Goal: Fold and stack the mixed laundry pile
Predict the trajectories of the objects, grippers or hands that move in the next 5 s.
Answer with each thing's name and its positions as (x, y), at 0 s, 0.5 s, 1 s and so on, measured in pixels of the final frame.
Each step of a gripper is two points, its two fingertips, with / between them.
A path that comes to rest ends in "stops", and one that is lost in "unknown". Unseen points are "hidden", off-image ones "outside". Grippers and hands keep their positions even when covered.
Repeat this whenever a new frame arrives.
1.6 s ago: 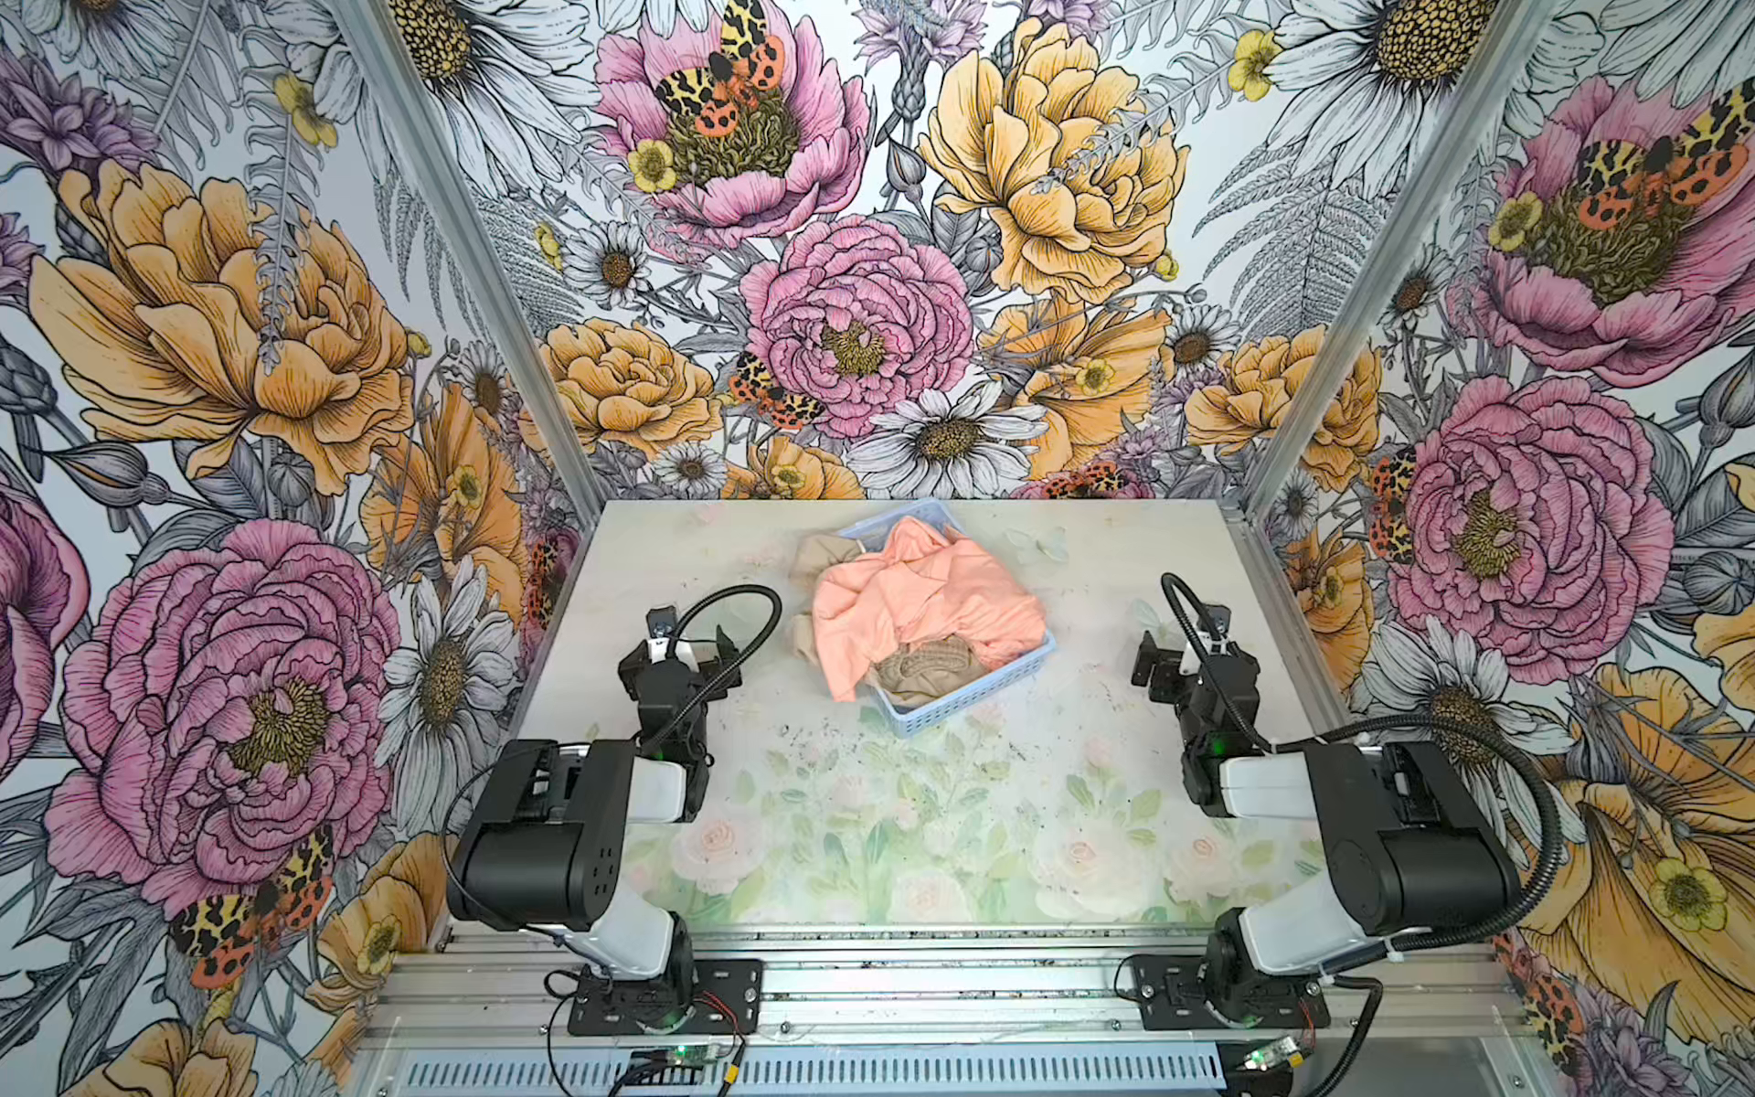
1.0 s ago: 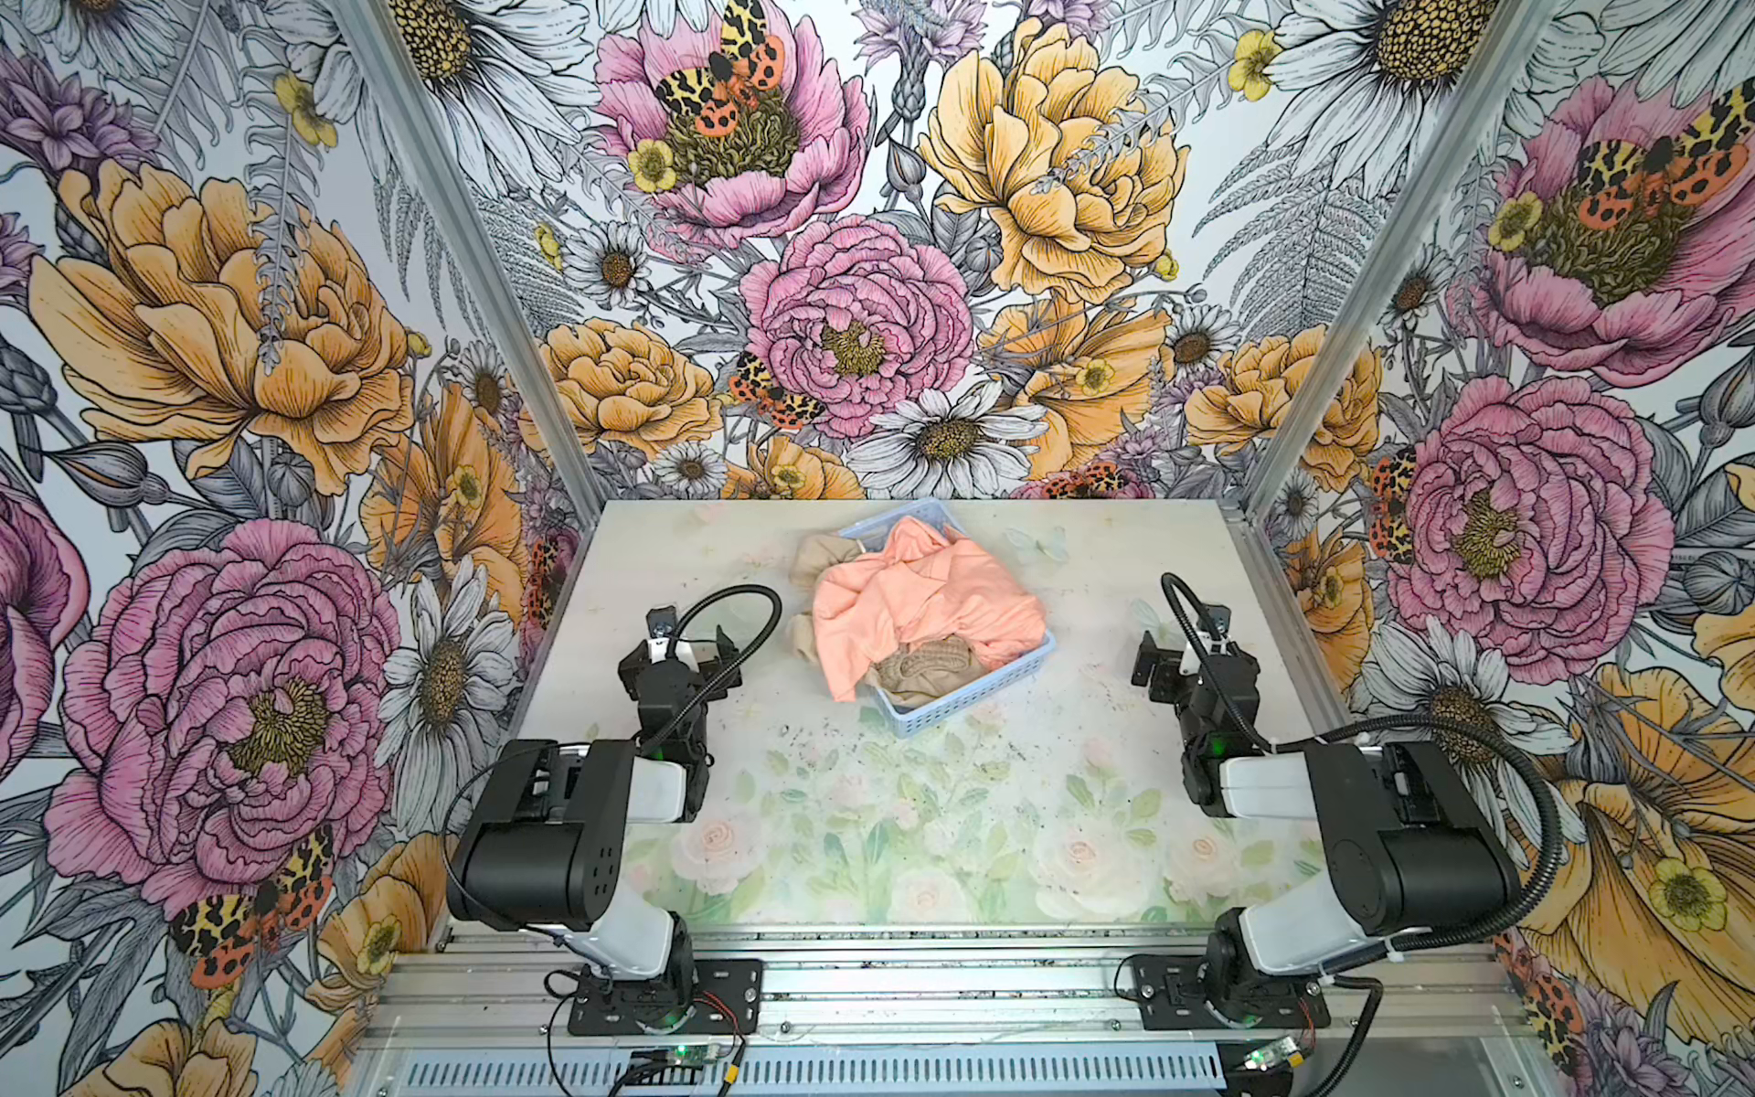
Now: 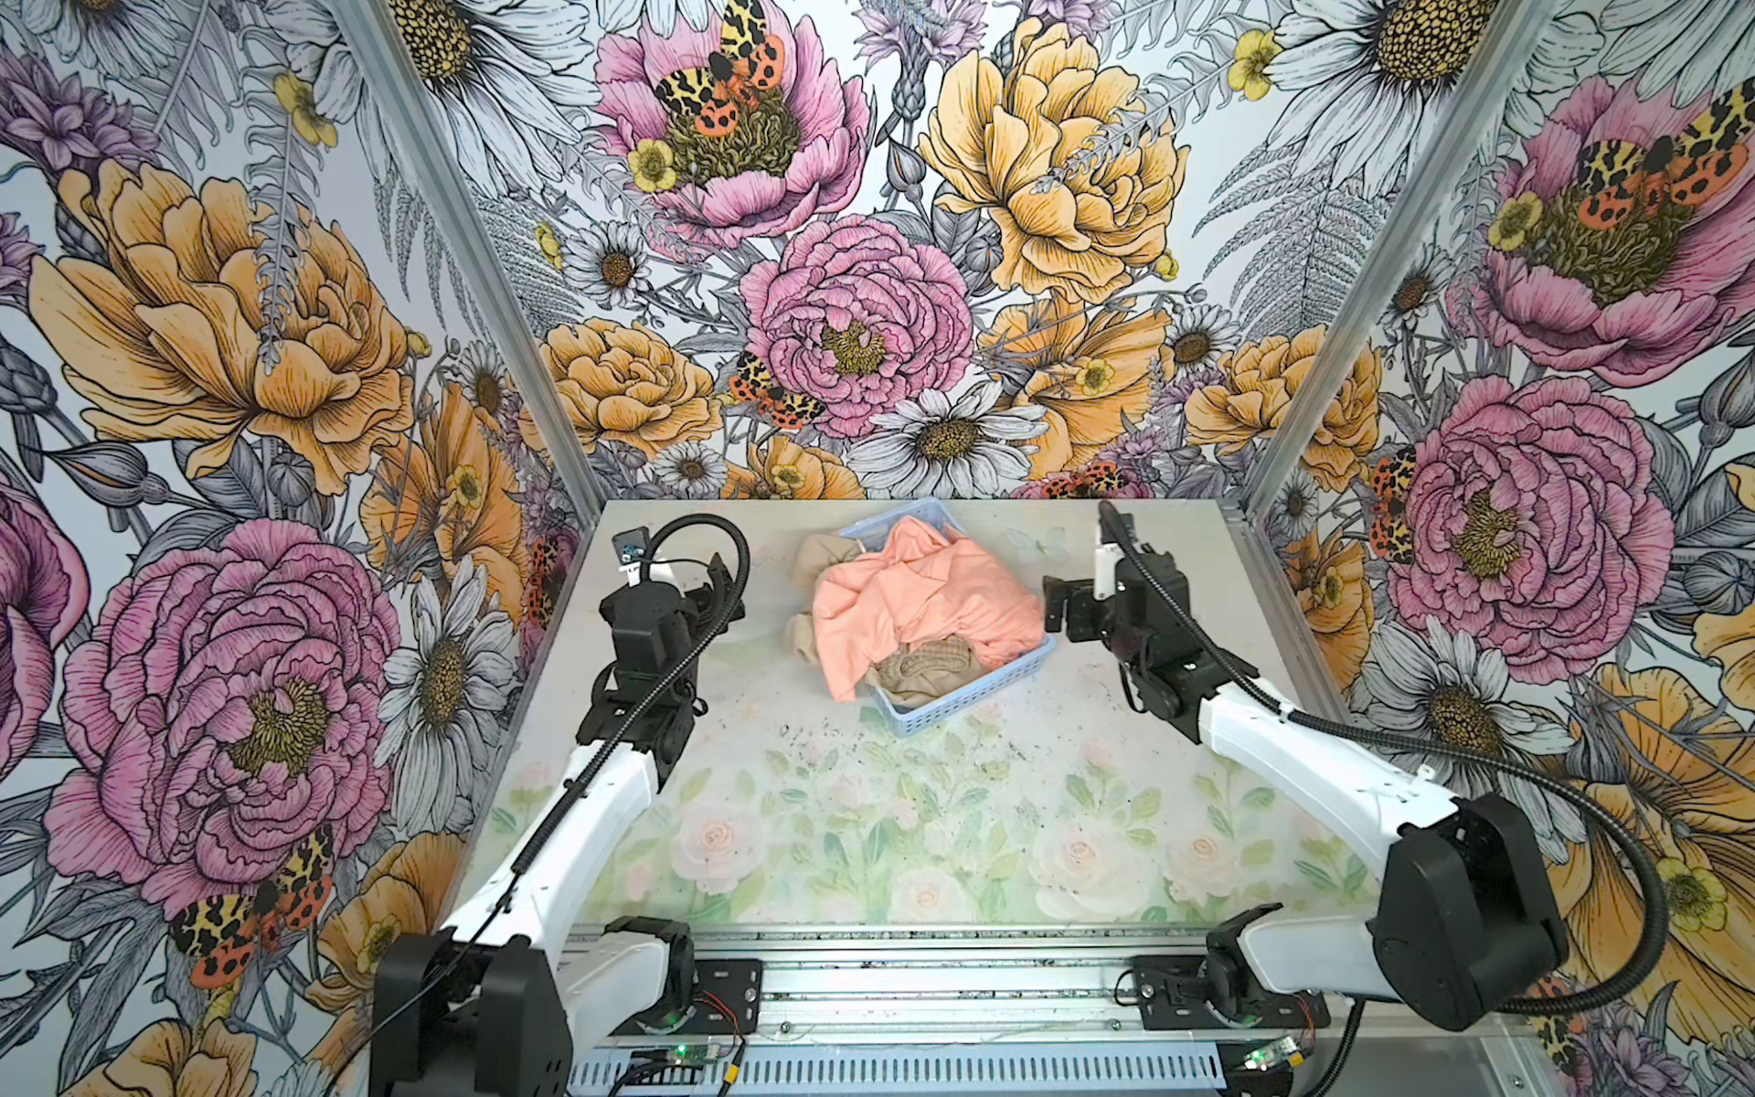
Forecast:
light blue plastic basket: (932, 617) (932, 617) (932, 617) (953, 613) (1086, 591) (1199, 571) (1215, 562) stops
peach printed t-shirt: (921, 601) (921, 601) (921, 601) (945, 597) (1078, 579) (1192, 555) (1204, 546) (1207, 546) (1207, 546) (1197, 538) (1112, 512)
beige garment: (902, 620) (902, 620) (902, 620) (923, 615) (1056, 590) (1171, 566) (1187, 557) stops
left gripper: (686, 570)/(729, 570) (708, 620)/(746, 624) (729, 666)/(762, 675) stops
right gripper: (1045, 612)/(1056, 581) (960, 664)/(975, 640) (880, 713)/(899, 694) (904, 705)/(913, 697) (1026, 674)/(1034, 666) (1126, 626)/(1134, 618) (1133, 617)/(1141, 609) (1171, 568)/(1187, 540) (1206, 538)/(1221, 521) (1209, 507)/(1217, 499) (1129, 420)/(1134, 412)

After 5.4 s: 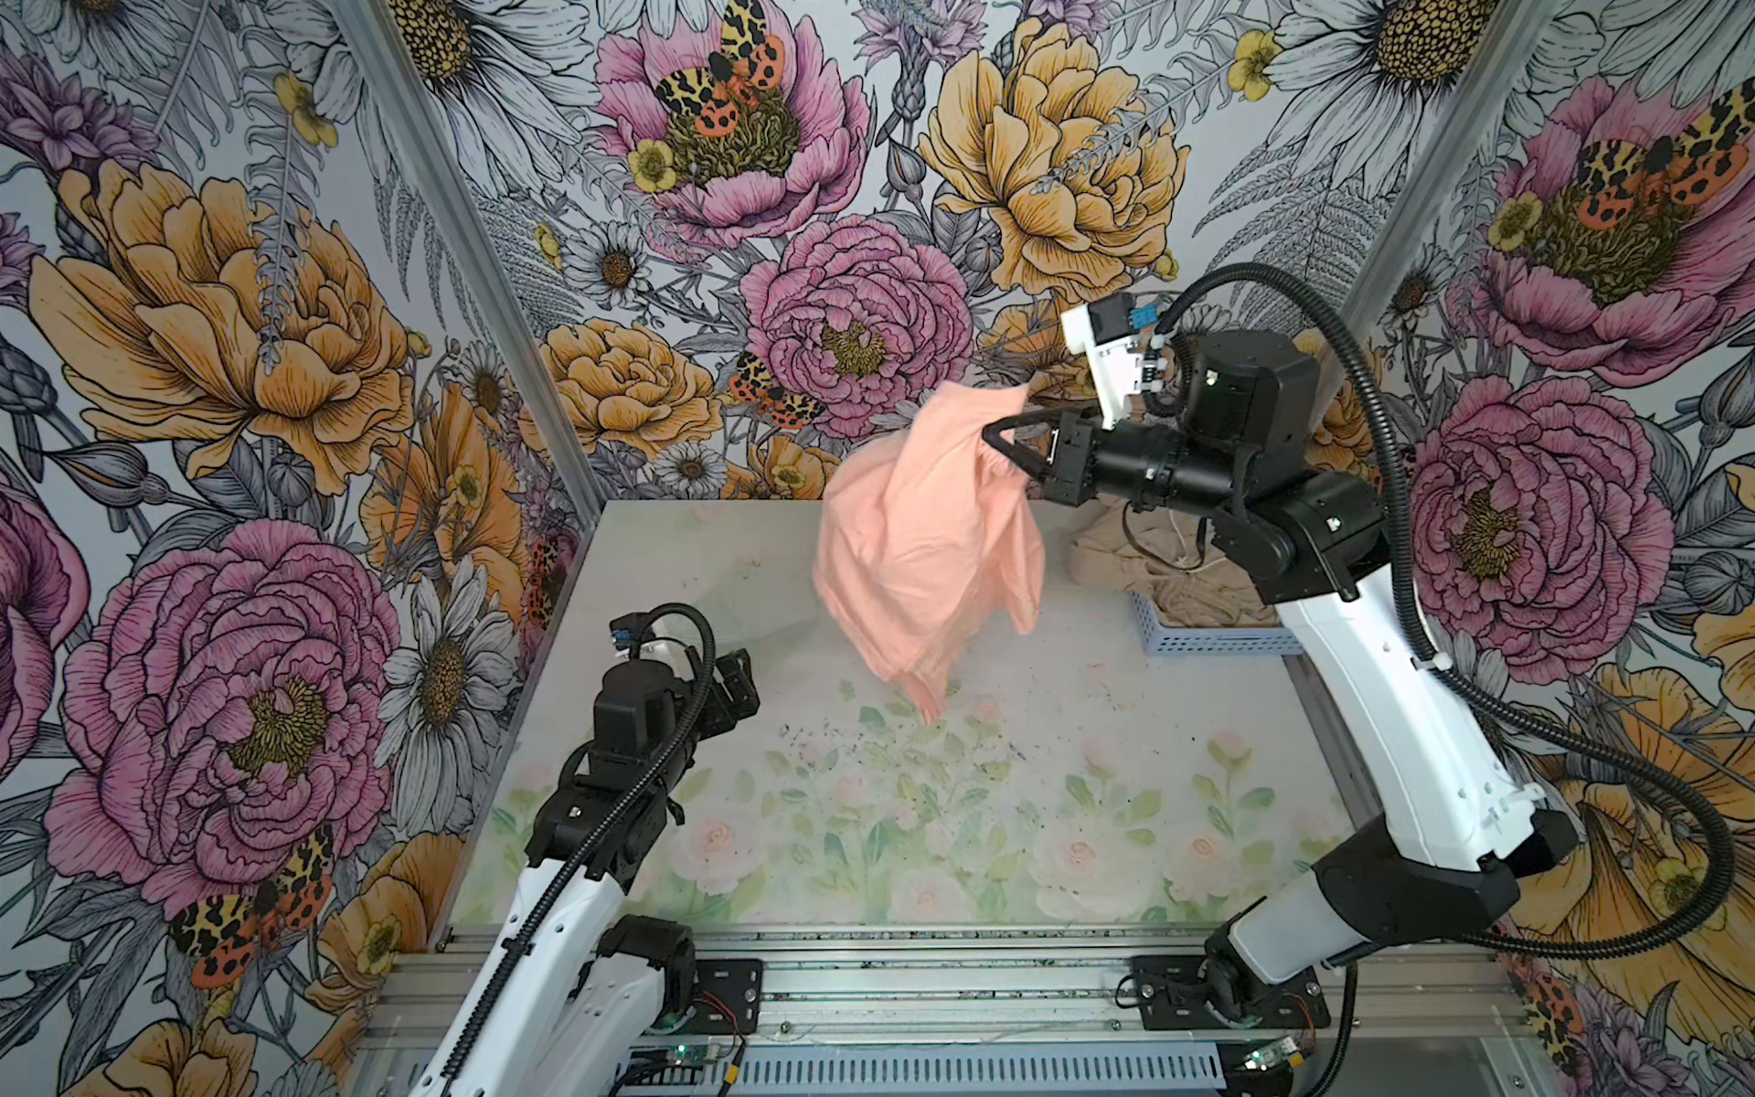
peach printed t-shirt: (930, 540) (945, 666) (952, 716) (952, 716) (952, 713) (937, 681) (923, 654) (916, 642) (899, 625) (790, 647) (785, 648)
left gripper: (713, 658)/(749, 661) (750, 672)/(784, 681) (880, 745)/(902, 769) (967, 801)/(971, 831) (957, 781)/(958, 797) (898, 619)/(903, 626) (851, 502)/(857, 508) (825, 466)/(831, 472) (751, 411)/(757, 417) (697, 420)/(702, 425) (694, 437)/(700, 442)
right gripper: (982, 433)/(987, 428) (1035, 568)/(1048, 547) (1066, 649)/(1079, 621) (1079, 670)/(1091, 642) (1082, 678)/(1095, 651) (1033, 699)/(1046, 675) (1010, 710)/(1022, 692) (1026, 710)/(1034, 699) (1116, 653)/(1127, 620) (1028, 653)/(1048, 631) (964, 687)/(979, 668)

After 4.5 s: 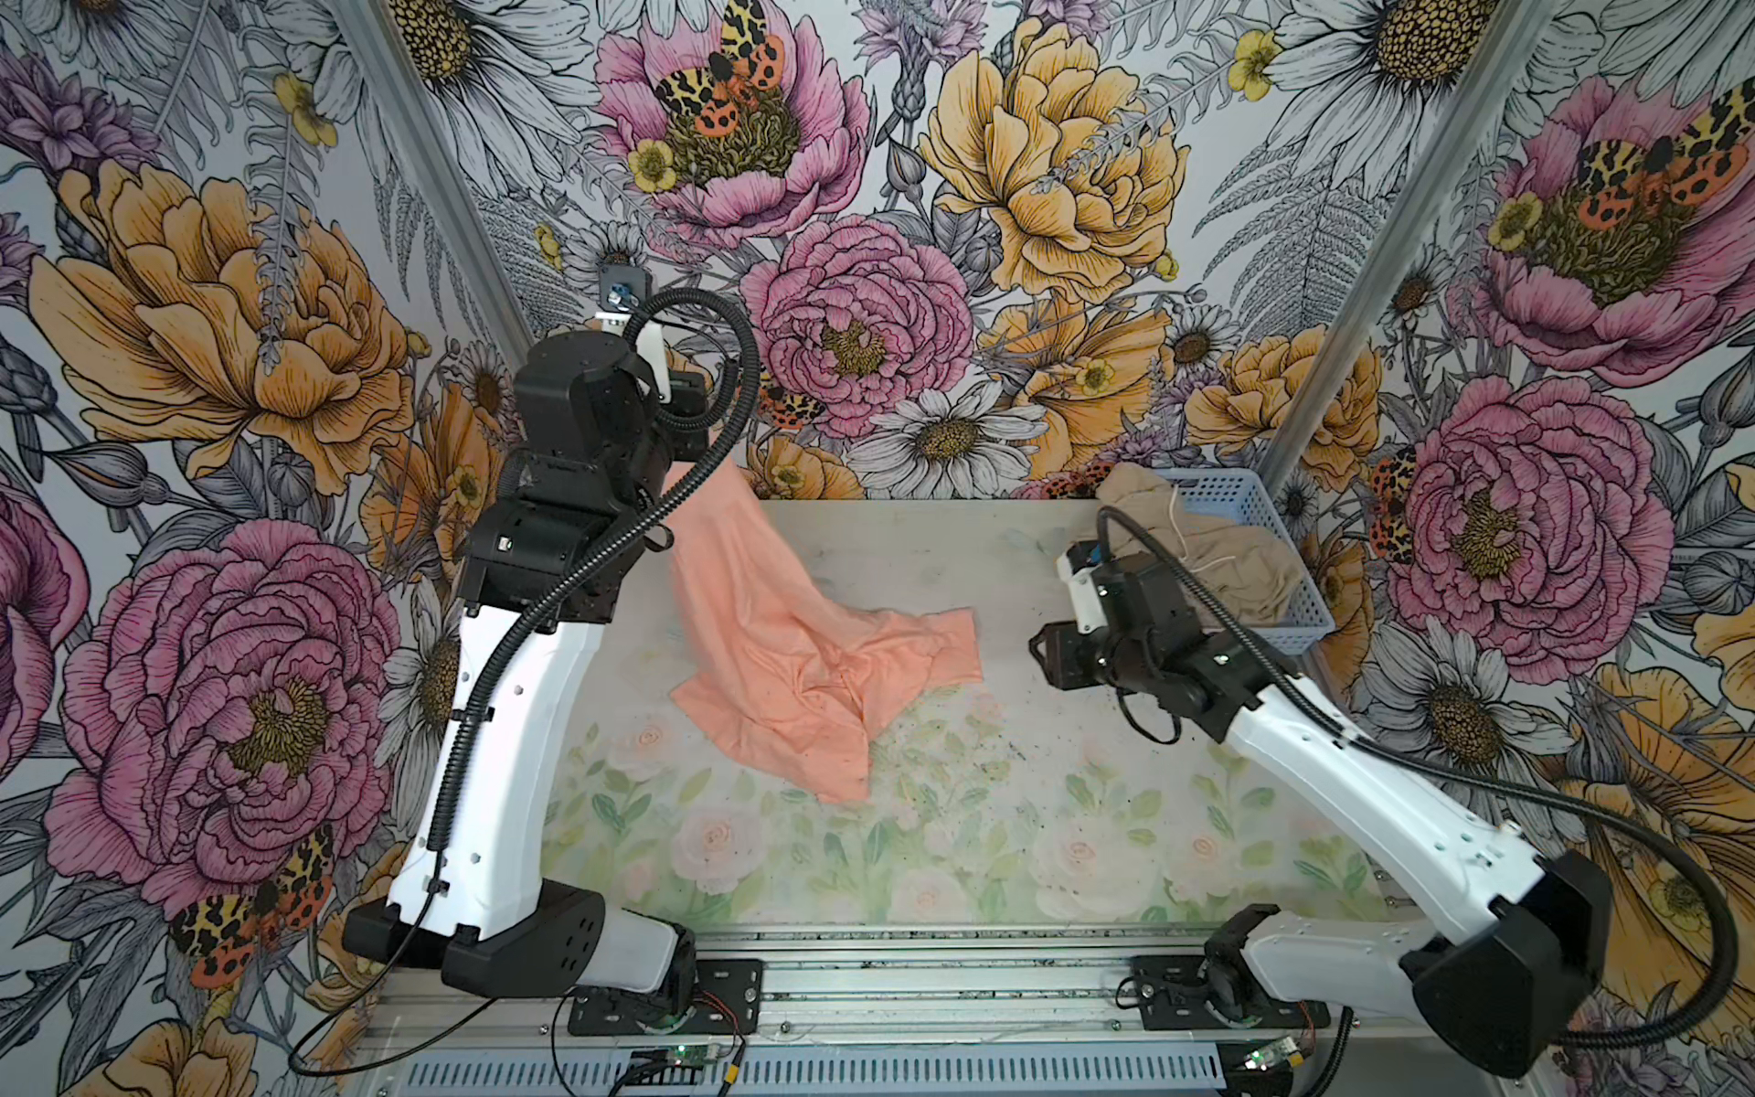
peach printed t-shirt: (790, 647) (785, 648) (781, 650) (828, 623) (871, 656) (882, 673) (874, 670) (831, 644) (796, 615) (853, 651) (919, 700)
left gripper: (697, 420)/(702, 425) (694, 437)/(700, 442) (692, 454)/(697, 459) (654, 444)/(660, 450) (677, 529)/(682, 534) (686, 553)/(691, 559) (675, 541)/(680, 546) (620, 474)/(625, 480) (422, 338)/(430, 343) (641, 380)/(647, 385) (739, 530)/(752, 530)
right gripper: (1028, 653)/(1048, 631) (964, 687)/(979, 668) (900, 721)/(910, 706) (980, 601)/(986, 592) (1004, 587)/(1011, 577) (972, 738)/(987, 718) (977, 758)/(985, 750) (1022, 654)/(1028, 648) (1152, 557)/(1159, 547) (1135, 519)/(1141, 510) (1069, 579)/(1077, 567)

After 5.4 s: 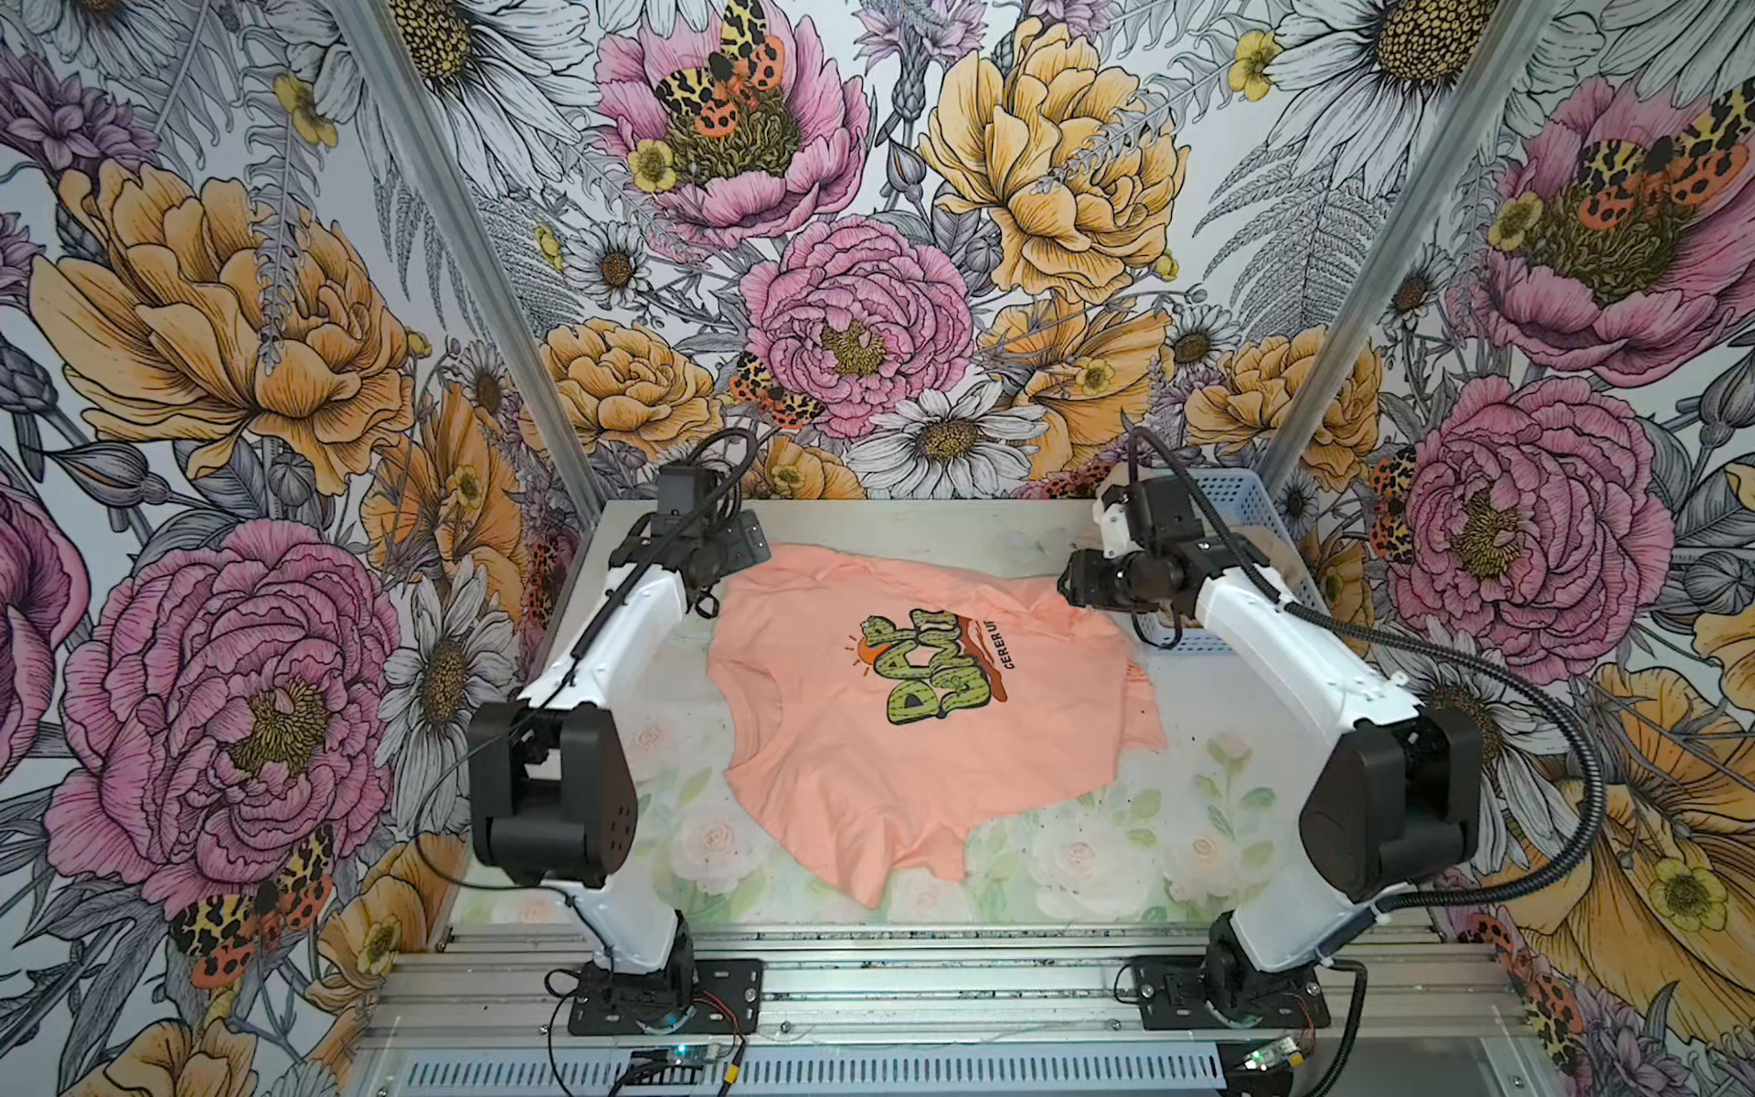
peach printed t-shirt: (919, 705) (913, 705) (908, 699) (899, 680) (899, 680) (899, 680) (899, 680) (899, 680) (886, 667) (883, 691) (883, 705)
left gripper: (732, 554)/(765, 546) (790, 771)/(820, 762) (776, 730)/(784, 727) (749, 655)/(760, 653) (756, 716)/(783, 710) (755, 740)/(788, 732) (745, 778)/(778, 763) (763, 794)/(778, 786) (748, 727)/(757, 731) (741, 763)/(762, 756) (739, 801)/(765, 789)
right gripper: (1058, 590)/(1075, 565) (1048, 699)/(1061, 677) (1061, 699)/(1067, 691) (1053, 697)/(1061, 688) (1080, 748)/(1091, 726) (1089, 760)/(1098, 743) (1111, 731)/(1117, 721) (1125, 722)/(1130, 714) (1171, 686)/(1176, 678) (1154, 687)/(1160, 678) (1139, 689)/(1145, 681)

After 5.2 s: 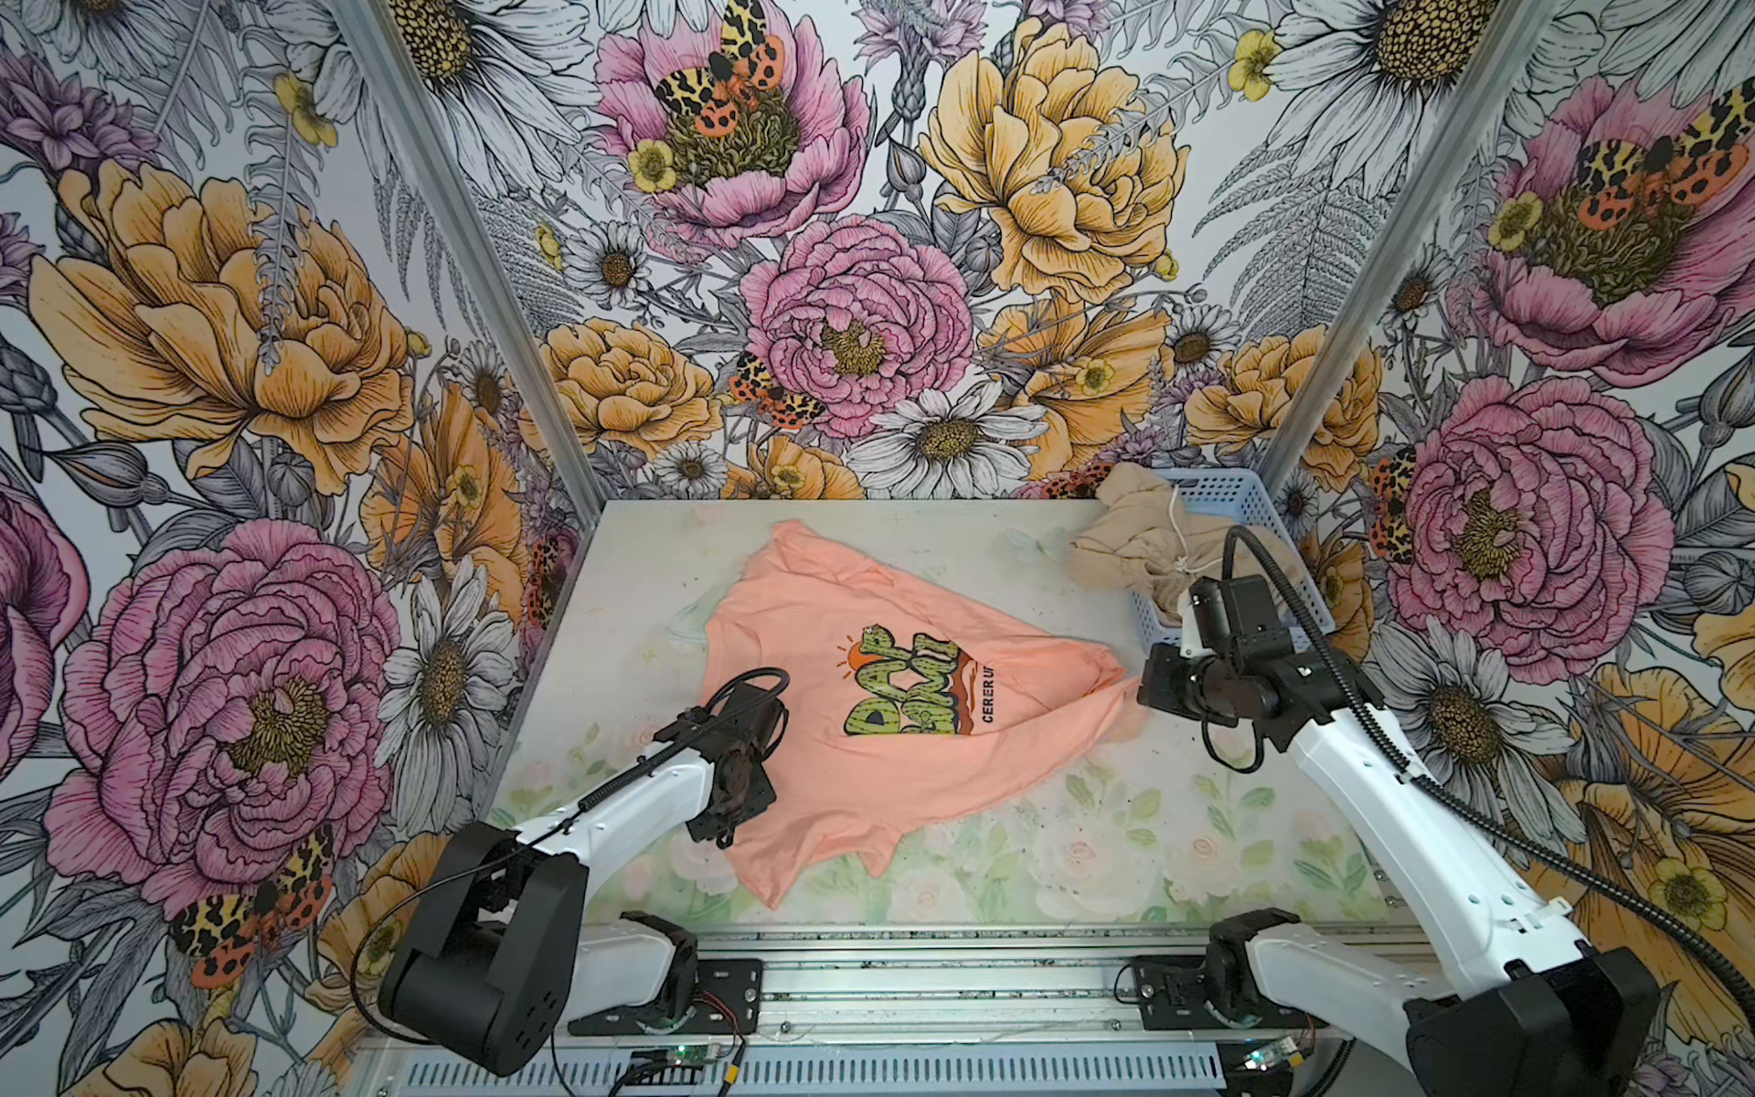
peach printed t-shirt: (883, 705) (881, 701) (876, 674) (894, 669) (894, 669) (894, 669) (894, 669) (894, 669) (889, 661) (870, 653) (891, 724)
left gripper: (738, 809)/(762, 798) (733, 767)/(741, 766) (706, 689)/(717, 692) (719, 684)/(752, 672) (748, 775)/(781, 759) (759, 768)/(790, 753) (769, 756)/(791, 745) (764, 729)/(772, 728) (695, 658)/(701, 664) (608, 618)/(613, 623) (644, 700)/(650, 705)
right gripper: (1138, 688)/(1144, 680) (1165, 675)/(1171, 666) (1187, 648)/(1192, 640) (1141, 630)/(1146, 621) (1141, 636)/(1146, 628) (1141, 636)/(1146, 628) (1142, 637)/(1147, 629) (1151, 639)/(1156, 631) (1179, 635)/(1185, 626) (1227, 636)/(1232, 628) (1219, 721)/(1225, 713)

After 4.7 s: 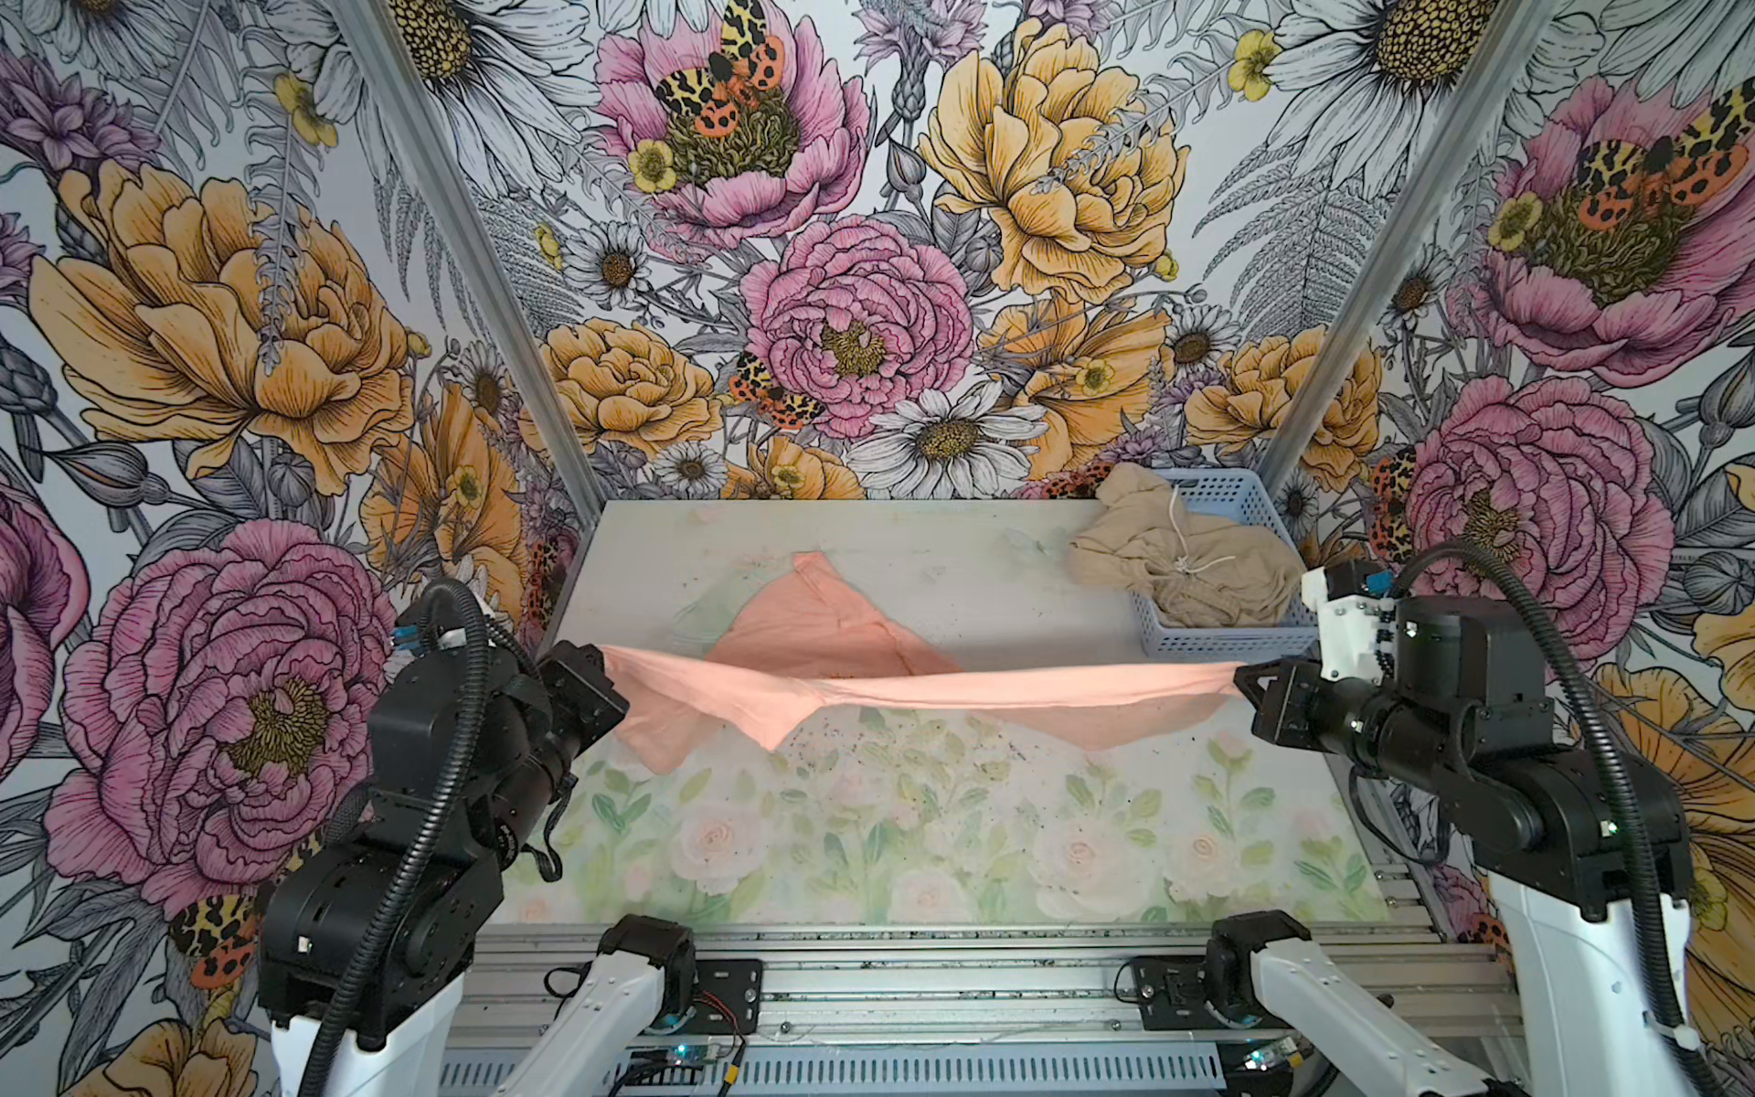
peach printed t-shirt: (877, 675) (899, 757) (909, 725) (909, 662) (881, 508) (877, 545) (868, 533) (862, 525) (865, 558) (878, 607) (909, 676)
left gripper: (595, 647)/(601, 653) (677, 735)/(683, 740) (685, 650)/(690, 655) (661, 534)/(666, 540) (503, 326)/(509, 332) (464, 257)/(470, 262) (554, 251)/(559, 256) (606, 331)/(612, 337) (620, 449)/(625, 454) (644, 580)/(649, 586) (687, 706)/(693, 712)
right gripper: (1234, 675)/(1240, 666) (1209, 751)/(1215, 743) (1186, 675)/(1192, 667) (1184, 574)/(1189, 566) (1275, 392)/(1282, 383) (1281, 306)/(1289, 296) (1187, 272)/(1194, 264) (1149, 341)/(1154, 333) (1149, 463)/(1154, 454) (1150, 584)/(1155, 576) (1165, 713)/(1170, 704)

